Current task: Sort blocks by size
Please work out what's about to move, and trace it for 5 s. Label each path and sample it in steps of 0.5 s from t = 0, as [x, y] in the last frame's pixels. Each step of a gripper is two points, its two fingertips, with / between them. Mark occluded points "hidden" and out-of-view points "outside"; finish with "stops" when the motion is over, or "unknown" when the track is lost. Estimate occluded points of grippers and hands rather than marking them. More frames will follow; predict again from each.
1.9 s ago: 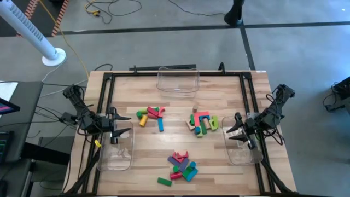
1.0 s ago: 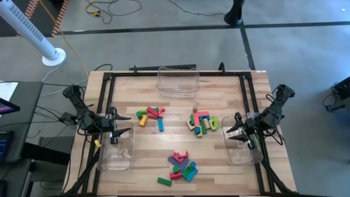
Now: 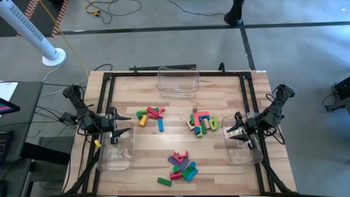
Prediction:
robot's left gripper: [131, 121]/[132, 129] [131, 121]/[132, 129] [131, 121]/[132, 129] [131, 121]/[132, 129] [131, 121]/[132, 129] [130, 119]/[131, 127] [130, 118]/[131, 126] [130, 116]/[131, 125] [130, 112]/[132, 120] stops
robot's right gripper: [230, 138]/[227, 132] [230, 137]/[227, 130] [230, 137]/[227, 130] [230, 137]/[227, 130] [230, 132]/[228, 124] [234, 118]/[234, 110] [216, 117]/[217, 109] [201, 115]/[202, 108] [206, 117]/[208, 111] [207, 118]/[207, 113] [206, 116]/[206, 112]

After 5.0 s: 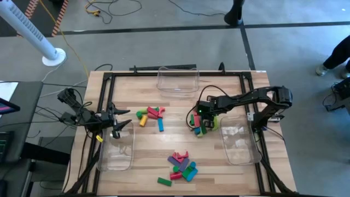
blue arch block: hidden [196, 115] [189, 118] [180, 121] [164, 124] [150, 129] [148, 132] [149, 132] [149, 132] [147, 133] [146, 134]
robot's left gripper: [130, 111]/[132, 120] [127, 113]/[128, 122] [133, 112]/[135, 121] [157, 115]/[158, 123] [140, 107]/[141, 116] [133, 117]/[132, 125] [142, 120]/[142, 128] [150, 126]/[148, 132] [151, 129]/[149, 135] [153, 132]/[151, 135] [148, 131]/[145, 135]
robot's right gripper: [206, 116]/[206, 112] [201, 115]/[201, 113] [184, 122]/[184, 119] [180, 124]/[180, 121] [166, 123]/[165, 120] [147, 132]/[147, 129] [150, 132]/[149, 129] [150, 132]/[149, 129] [150, 132]/[150, 129] [152, 132]/[151, 130] [154, 134]/[152, 127]

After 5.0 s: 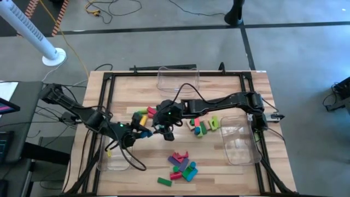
blue arch block: [146, 134] [131, 135] [119, 137] stops
robot's left gripper: [148, 131]/[145, 135] [130, 130]/[129, 135] [120, 132]/[119, 138] [121, 135]/[120, 141] [122, 134]/[121, 140] [122, 133]/[121, 141] [125, 137]/[123, 146] [135, 123]/[134, 132] [140, 107]/[140, 115] [140, 108]/[140, 116] [138, 110]/[138, 116]
robot's right gripper: [154, 134]/[152, 127] [171, 132]/[170, 122] [184, 136]/[183, 126] [189, 143]/[187, 134] [194, 150]/[193, 141] [195, 153]/[193, 144] [195, 154]/[193, 144] [195, 155]/[193, 145] [194, 154]/[192, 144] [197, 153]/[196, 143] [197, 153]/[196, 143]

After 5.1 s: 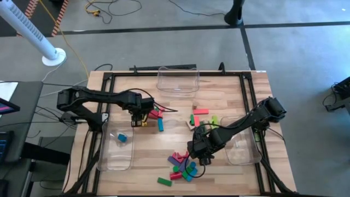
green cylinder block: hidden hidden hidden [148, 112] [162, 114] [176, 105] [169, 100] [151, 103] hidden hidden hidden
plain wooden cylinder block: [195, 106] [195, 106] [195, 106] [195, 106] [195, 105] [198, 99] [201, 94] stops
robot's left gripper: [138, 111]/[138, 116] [139, 111]/[139, 116] [139, 110]/[139, 114] [147, 107]/[147, 111] [157, 112]/[156, 118] [165, 116]/[164, 121] [164, 119]/[163, 120] [153, 111]/[152, 113] [145, 106]/[145, 112] [147, 99]/[147, 104] [144, 98]/[144, 104]
robot's right gripper: [197, 153]/[195, 143] [197, 152]/[195, 142] [195, 149]/[194, 139] [187, 139]/[187, 128] [175, 130]/[177, 120] [172, 127]/[175, 117] [179, 125]/[182, 115] [185, 126]/[188, 116] stops

